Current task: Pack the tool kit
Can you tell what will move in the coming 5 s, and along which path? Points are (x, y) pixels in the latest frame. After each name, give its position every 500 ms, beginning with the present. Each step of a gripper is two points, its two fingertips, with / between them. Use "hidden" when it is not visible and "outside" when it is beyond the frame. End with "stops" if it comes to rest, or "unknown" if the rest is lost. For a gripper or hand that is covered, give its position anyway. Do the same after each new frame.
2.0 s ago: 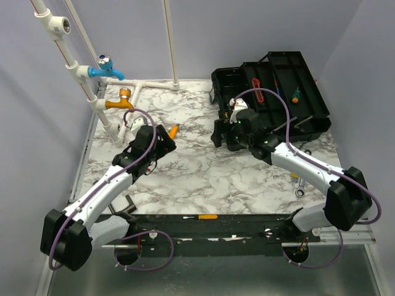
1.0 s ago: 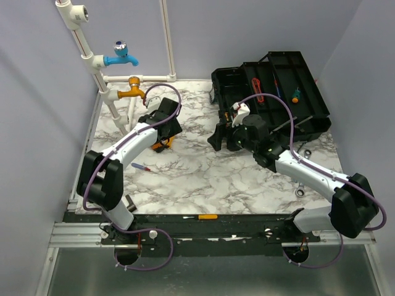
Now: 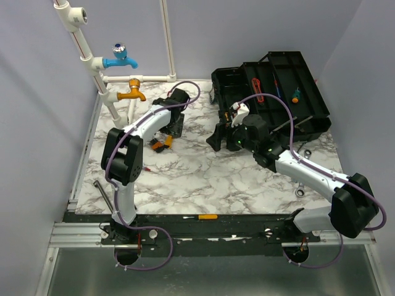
yellow utility knife: (171, 136) (171, 136) (171, 136) (171, 136) (172, 135) (182, 118) (216, 102) (241, 107) (247, 124) stops
robot's left gripper: (157, 134)/(172, 137) (167, 139)/(180, 143) (166, 140)/(179, 143) (169, 125)/(183, 129) (171, 141)/(171, 141) (177, 134)/(177, 134) (208, 112)/(208, 112) (248, 101)/(248, 101) (229, 104)/(245, 96) (214, 109)/(232, 106) (219, 117)/(224, 116)
robot's right gripper: (207, 140)/(224, 133) (207, 140)/(224, 133) (207, 139)/(224, 133) (207, 139)/(224, 133) (207, 139)/(224, 132) (208, 138)/(225, 132) (238, 114)/(259, 117) (271, 102)/(293, 114) (257, 106)/(280, 113) (244, 115)/(267, 118) (246, 117)/(269, 120)

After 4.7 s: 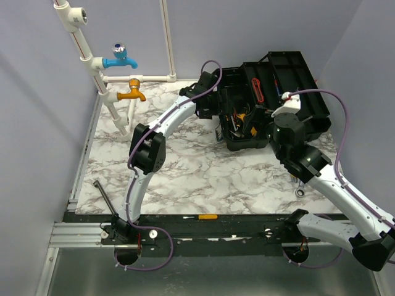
black toolbox: (270, 102) (267, 104) (249, 113) (242, 118) (241, 120) (241, 120) (241, 120) (241, 120) (233, 118) stops
yellow utility knife: (248, 125) (244, 127) (227, 137) (220, 141) (218, 143) (218, 144) (218, 144) (218, 144) (209, 143) stops
red utility knife: (257, 91) (254, 93) (237, 102) (230, 107) (228, 108) (227, 109) (227, 109) (227, 109) (215, 107) stops
stubby green and orange screwdriver: hidden hidden hidden hidden (265, 115) (265, 115) (265, 115) (265, 115) (249, 112) (256, 112) (258, 112)
robot's left gripper: (213, 118)/(228, 114) (219, 116)/(220, 116) (197, 126)/(198, 126) (189, 134)/(190, 133) (178, 143)/(194, 141) (178, 142)/(195, 140) (180, 143)/(197, 141) stops
robot's right gripper: (246, 116)/(269, 119) (244, 119)/(267, 122) (244, 121)/(267, 124) (270, 90)/(293, 99) (314, 88)/(331, 104) (297, 116)/(306, 131) (287, 120)/(293, 131) (287, 116)/(292, 125) (277, 109)/(283, 118) (269, 94)/(274, 100) (280, 82)/(293, 91)

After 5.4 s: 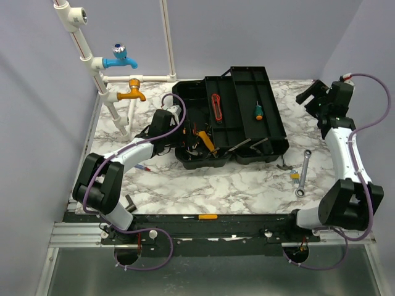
black toolbox: (230, 119) (230, 119) (230, 119) (229, 119) (226, 118) (226, 117) (226, 115) (221, 110) (214, 110) (216, 111) (218, 113)
red utility knife: (217, 107) (217, 107) (217, 107) (215, 107) (212, 107) (210, 106) (207, 105) (197, 106) hidden hidden hidden
stubby green and orange screwdriver: (259, 112) (259, 112) (259, 112) (257, 111) (254, 109) (251, 108) (244, 105) (224, 107) hidden hidden hidden
robot's left gripper: (181, 142)/(197, 141) (181, 142)/(197, 141) (180, 142)/(197, 141) (165, 131)/(184, 127) (175, 136)/(182, 133) (177, 137)/(183, 135) (177, 137)/(183, 135) (177, 137)/(183, 135) (178, 136)/(184, 134) (185, 136)/(191, 135) (187, 137)/(192, 136)
robot's right gripper: (298, 97)/(313, 109) (292, 115)/(300, 128) (279, 123)/(285, 134) (276, 122)/(281, 132) (273, 120)/(278, 130) (276, 112)/(277, 120) (275, 104)/(273, 112) (249, 81)/(255, 85) (199, 93)/(207, 92) (195, 100)/(204, 99) (199, 76)/(215, 74)

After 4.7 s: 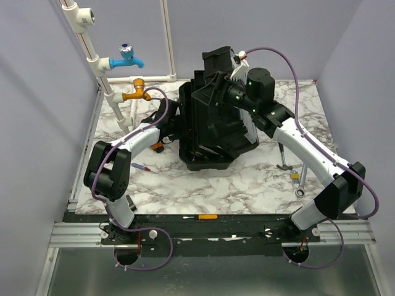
black toolbox: (218, 112) (222, 116) (235, 124) (238, 126) (235, 129) stops
white pipe assembly with blue and orange taps: (106, 70) (113, 71) (132, 71) (136, 70) (143, 69) (148, 72) (149, 73) (149, 73) (145, 74) (104, 75) (103, 75)
robot's left gripper: (185, 137)/(191, 135) (192, 139)/(198, 138) (204, 144)/(216, 142) (194, 144)/(210, 143) (166, 144)/(183, 148) (185, 149)/(201, 151) (177, 148)/(194, 154) (157, 143)/(176, 142) (139, 126)/(153, 122) (106, 124)/(122, 115) (115, 126)/(134, 114)
robot's right gripper: (193, 94)/(204, 94) (218, 74)/(238, 74) (238, 93)/(260, 95) (229, 107)/(251, 106) (225, 112)/(246, 111) (226, 113)/(247, 112) (227, 114)/(248, 112) (228, 111)/(249, 110) (227, 111)/(247, 109) (225, 111)/(245, 110) (231, 110)/(252, 111)

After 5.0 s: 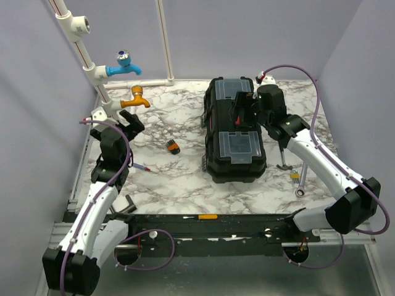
black toolbox: (235, 129) (235, 129) (236, 129) (239, 129) (246, 128) stops
robot's left gripper: (116, 127)/(135, 115) (150, 141)/(170, 138) (190, 157)/(207, 163) (216, 162)/(230, 171) (232, 164)/(245, 177) (197, 144)/(211, 150) (196, 129)/(208, 126) (202, 127)/(211, 119) (202, 128)/(209, 117) (199, 135)/(206, 124) (207, 141)/(216, 137)
robot's right gripper: (231, 110)/(253, 111) (243, 120)/(265, 122) (246, 140)/(265, 144) (254, 131)/(275, 135) (259, 111)/(281, 116) (249, 97)/(272, 101) (254, 86)/(274, 91) (249, 93)/(268, 98) (244, 93)/(261, 97) (245, 94)/(264, 98) (239, 110)/(259, 111)

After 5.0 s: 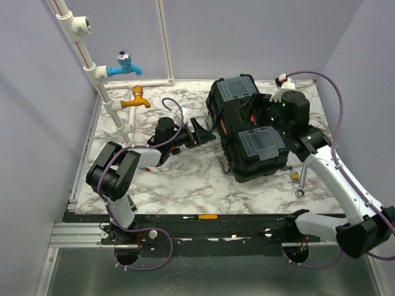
robot's left gripper: (207, 140)/(215, 136) (218, 153)/(225, 152) (227, 156)/(231, 156) (229, 164)/(230, 163) (232, 167)/(232, 166) (232, 166)/(232, 166) (231, 169)/(231, 169) (231, 170)/(231, 169) (225, 170)/(225, 171) (221, 176)/(222, 176) (232, 171)/(233, 171)
robot's right gripper: (239, 109)/(259, 110) (237, 144)/(252, 142) (239, 146)/(254, 145) (239, 148)/(255, 145) (241, 149)/(256, 146) (228, 156)/(238, 151) (225, 163)/(233, 160) (227, 163)/(231, 162) (228, 164)/(228, 163) (223, 164)/(223, 164) (226, 159)/(226, 159)

